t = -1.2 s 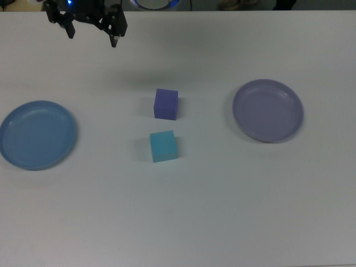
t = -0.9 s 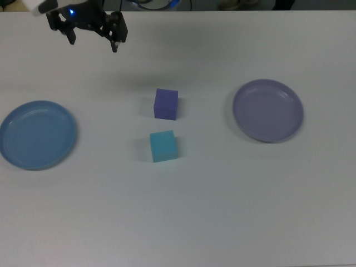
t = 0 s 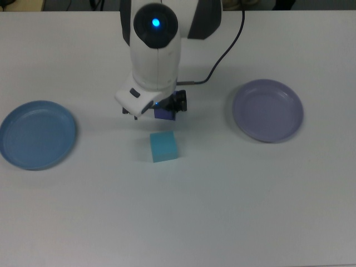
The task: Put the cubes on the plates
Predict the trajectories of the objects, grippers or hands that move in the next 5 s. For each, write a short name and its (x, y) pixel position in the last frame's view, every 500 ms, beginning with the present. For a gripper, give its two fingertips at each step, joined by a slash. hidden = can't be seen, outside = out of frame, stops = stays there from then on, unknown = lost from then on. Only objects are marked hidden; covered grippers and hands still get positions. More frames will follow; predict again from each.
light blue cube: (164, 146) (164, 146) (164, 146) (108, 132) (48, 118) (30, 119) (29, 123) stops
gripper: (137, 117)/(171, 115) (144, 136)/(177, 136) (148, 143)/(177, 144) (117, 136)/(141, 140) (33, 113)/(58, 118) (14, 113)/(37, 115) (14, 119)/(49, 121) (57, 104)/(93, 107) (113, 90)/(148, 90) (157, 89)/(189, 89) (149, 103)/(178, 105)

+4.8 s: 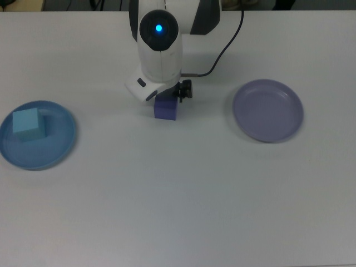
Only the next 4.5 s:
purple cube: (166, 104) (165, 107) (230, 99) (264, 106) (264, 114) (259, 114) stops
gripper: (149, 99)/(180, 100) (155, 107)/(175, 109) (214, 100)/(235, 101) (258, 100)/(278, 102) (252, 105)/(277, 107) (239, 79)/(272, 83) (159, 58)/(196, 66) (97, 34)/(135, 46) (100, 28)/(139, 40) (91, 15)/(133, 27)

